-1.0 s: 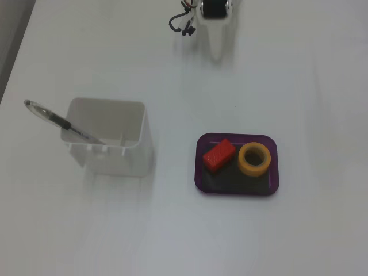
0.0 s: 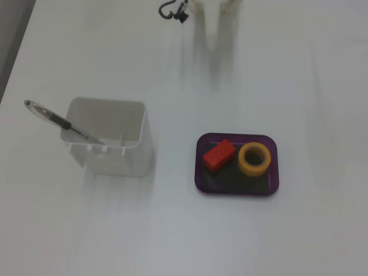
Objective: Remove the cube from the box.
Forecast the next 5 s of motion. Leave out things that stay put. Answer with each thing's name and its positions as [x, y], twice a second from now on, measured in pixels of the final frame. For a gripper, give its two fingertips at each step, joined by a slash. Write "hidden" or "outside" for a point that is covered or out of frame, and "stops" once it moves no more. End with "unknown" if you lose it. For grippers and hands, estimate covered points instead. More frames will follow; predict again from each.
red block: [219, 155] [219, 155] [219, 155] [219, 155] [219, 156] [219, 157] [219, 155] [221, 150] [223, 133] [223, 91] [218, 71]
gripper: [209, 48]/[209, 48] [207, 71]/[211, 79] [204, 136]/[209, 150] [210, 147]/[216, 162] [218, 147]/[225, 162] [221, 150]/[228, 164] [223, 147]/[230, 162] [222, 146]/[230, 161] [223, 145]/[225, 149] [228, 82]/[230, 85] [221, 79]/[222, 83]

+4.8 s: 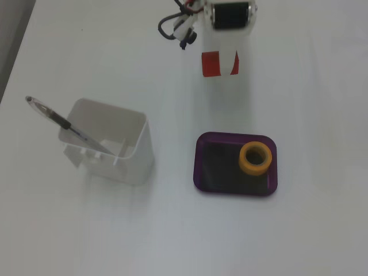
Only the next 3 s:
red block: [220, 63] [216, 82] [216, 84] [216, 91] stops
gripper: [224, 73]/[224, 77] [219, 83]/[220, 87] [218, 83]/[219, 89] [220, 76]/[222, 87] [222, 14]/[224, 14] [218, 53]/[218, 57] [217, 59]/[216, 64]

